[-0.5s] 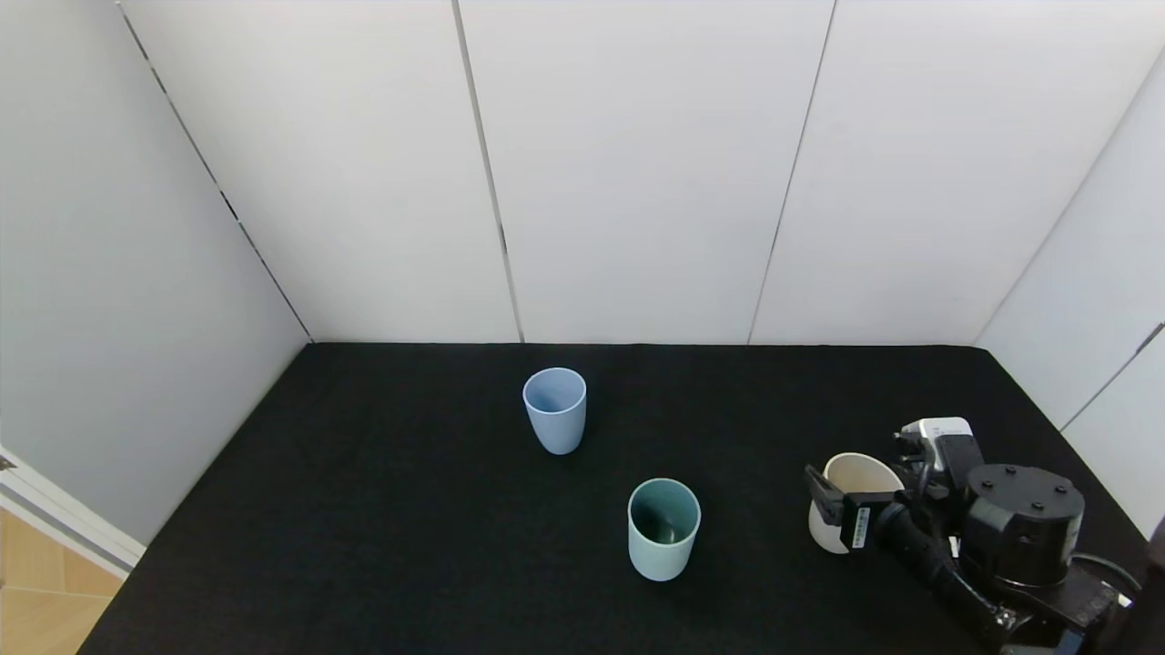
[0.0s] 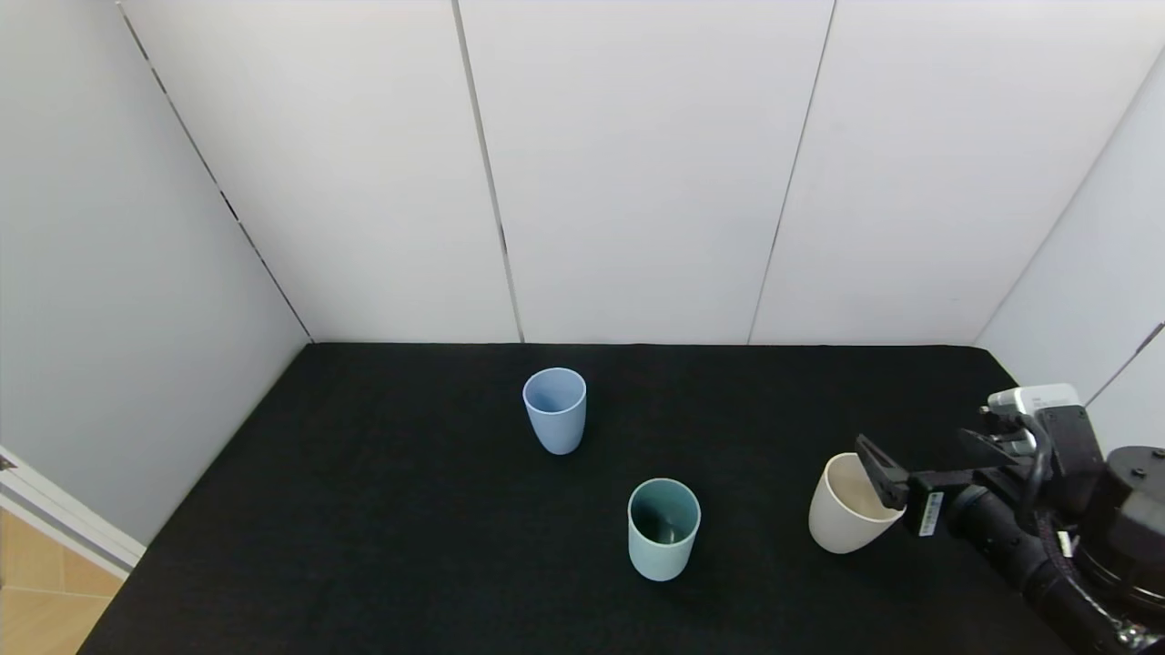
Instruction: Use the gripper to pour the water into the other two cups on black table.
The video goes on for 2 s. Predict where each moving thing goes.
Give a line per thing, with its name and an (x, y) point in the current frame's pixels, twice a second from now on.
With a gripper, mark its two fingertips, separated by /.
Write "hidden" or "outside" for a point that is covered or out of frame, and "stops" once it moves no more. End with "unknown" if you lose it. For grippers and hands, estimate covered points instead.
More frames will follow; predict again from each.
robot's right gripper: (866, 445)/(962, 437) (990, 492)/(1111, 482) (1141, 559)/outside outside outside

